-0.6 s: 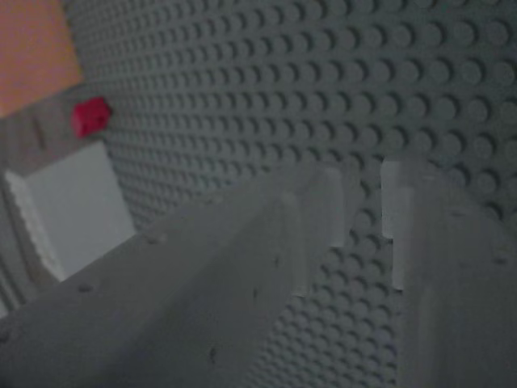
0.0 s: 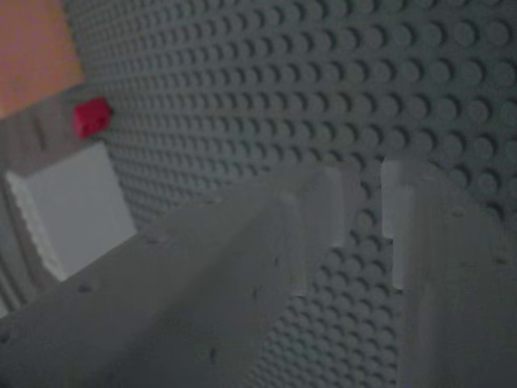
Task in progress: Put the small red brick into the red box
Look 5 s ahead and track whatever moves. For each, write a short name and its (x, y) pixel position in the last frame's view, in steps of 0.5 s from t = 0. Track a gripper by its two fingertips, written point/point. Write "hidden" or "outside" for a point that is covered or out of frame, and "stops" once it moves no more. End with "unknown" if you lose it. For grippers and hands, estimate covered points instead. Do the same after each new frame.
small red brick: (92, 118) (175, 127) (257, 135) (309, 144) (313, 151) (318, 159) (325, 167) (335, 177) (338, 181) stops
robot gripper: (354, 186)/(385, 186) (301, 183)/(385, 186) (248, 180)/(385, 186) (223, 178)/(385, 186) (238, 179)/(385, 186) (253, 179)/(385, 186) (271, 180)/(385, 186) (291, 182)/(385, 186) (299, 183)/(385, 186) stops

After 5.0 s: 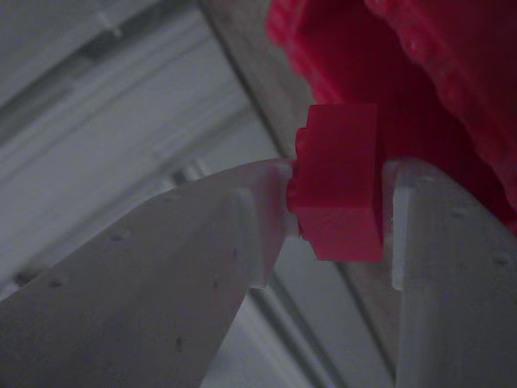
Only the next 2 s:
robot gripper: (299, 183)/(385, 186) (322, 184)/(385, 186) (345, 185)/(385, 186) (354, 186)/(385, 186) (354, 186)/(385, 186)

